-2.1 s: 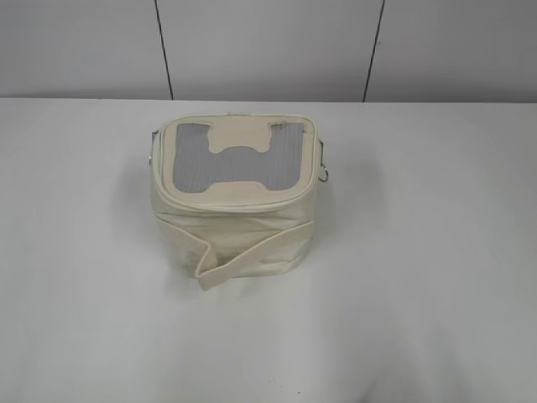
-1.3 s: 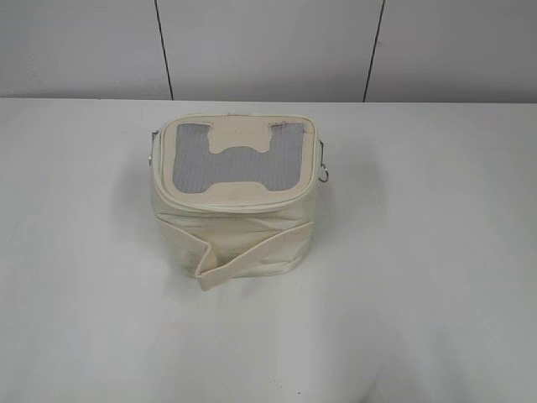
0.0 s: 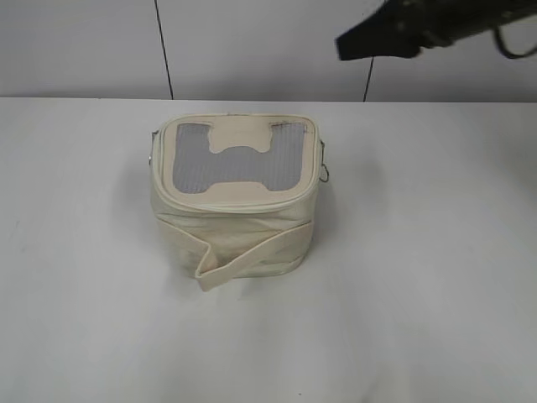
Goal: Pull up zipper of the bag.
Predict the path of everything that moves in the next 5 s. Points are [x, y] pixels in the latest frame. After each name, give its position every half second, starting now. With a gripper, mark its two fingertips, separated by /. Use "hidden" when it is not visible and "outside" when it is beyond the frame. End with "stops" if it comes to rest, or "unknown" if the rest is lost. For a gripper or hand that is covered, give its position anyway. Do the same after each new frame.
metal ring zipper pull: [152, 149] [152, 149] [151, 151] [149, 151] [149, 151] [149, 151] [147, 150] [144, 148] [141, 146] [138, 167] [134, 198]
robot's left gripper: outside outside outside outside [79, 133]/[99, 151] [123, 158]/[141, 178] [135, 150]/[154, 168] [157, 149]/[158, 150] [132, 150]/[132, 150] [121, 159]/[121, 159] [110, 193]/[110, 193]
robot's right gripper: [336, 50]/[351, 44] [211, 90]/[222, 85] [193, 124]/[203, 120] [201, 128]/[203, 128] [202, 129]/[203, 128] [202, 129]/[203, 128] [202, 129]/[203, 128] [202, 129]/[203, 128] [202, 128]/[204, 128] [199, 130]/[201, 130] [204, 127]/[206, 127]

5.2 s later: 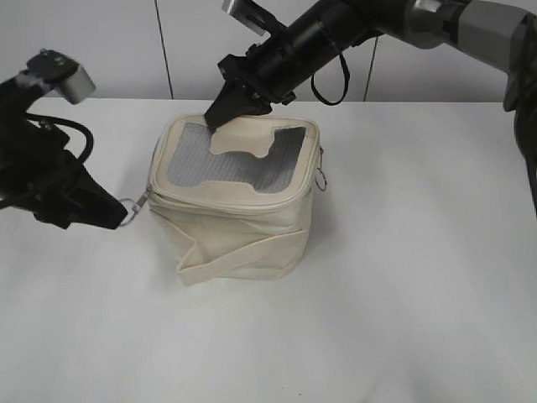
cream fabric bag: [232, 196] [239, 196] [245, 195] [243, 195] stops
metal ring zipper pull: [133, 208] [193, 226] [224, 229] [214, 232] stops
metal ring zipper pull: [321, 173] [328, 169] [336, 166] [335, 170] [335, 170] [335, 170] [335, 170] [333, 171] [331, 172] [329, 173] [326, 174]
robot's left gripper: [119, 220]/[119, 221] [236, 247]/[237, 248] [226, 251]/[231, 259] [104, 174]/[121, 184] [177, 57]/[193, 57] [289, 91]/[302, 95] [283, 112]/[296, 118] [286, 130]/[287, 131] stops
robot's right gripper: [212, 122]/[214, 123] [214, 128]/[216, 129] [216, 126]/[221, 127] [281, 71]/[294, 76] [360, 100]/[372, 103] [365, 172]/[388, 170] [358, 167]/[381, 165] [354, 178]/[377, 175] [346, 184]/[366, 177] [328, 178]/[347, 172] [313, 188]/[333, 182]

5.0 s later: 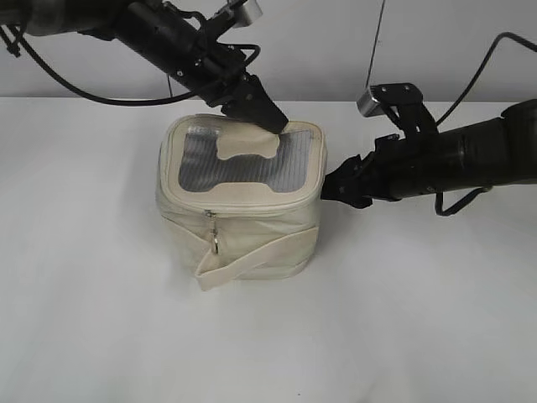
metal ring zipper pull: [214, 233] [216, 233] [218, 233] [225, 230] [229, 226] [225, 225] [221, 225] stops
metal ring zipper pull: [326, 174] [328, 173] [333, 178] [331, 205] [281, 220] [243, 226] [228, 228] stops
robot's left gripper: [283, 129]/[285, 130] [283, 129]/[284, 130] [282, 128]/[284, 129] [283, 126]/[285, 126] [283, 122]/[285, 122] [282, 121]/[284, 121] [272, 115]/[286, 115] [228, 38]/[245, 38] [46, 71]/[71, 74] outside outside
robot's right gripper: [313, 188]/[333, 182] [311, 175]/[317, 173] [326, 193]/[327, 193] [338, 219]/[338, 218] [276, 252]/[277, 252] [189, 242]/[190, 242] [244, 278]/[266, 268] [362, 272]/[386, 265] [484, 312]/[510, 293] outside outside

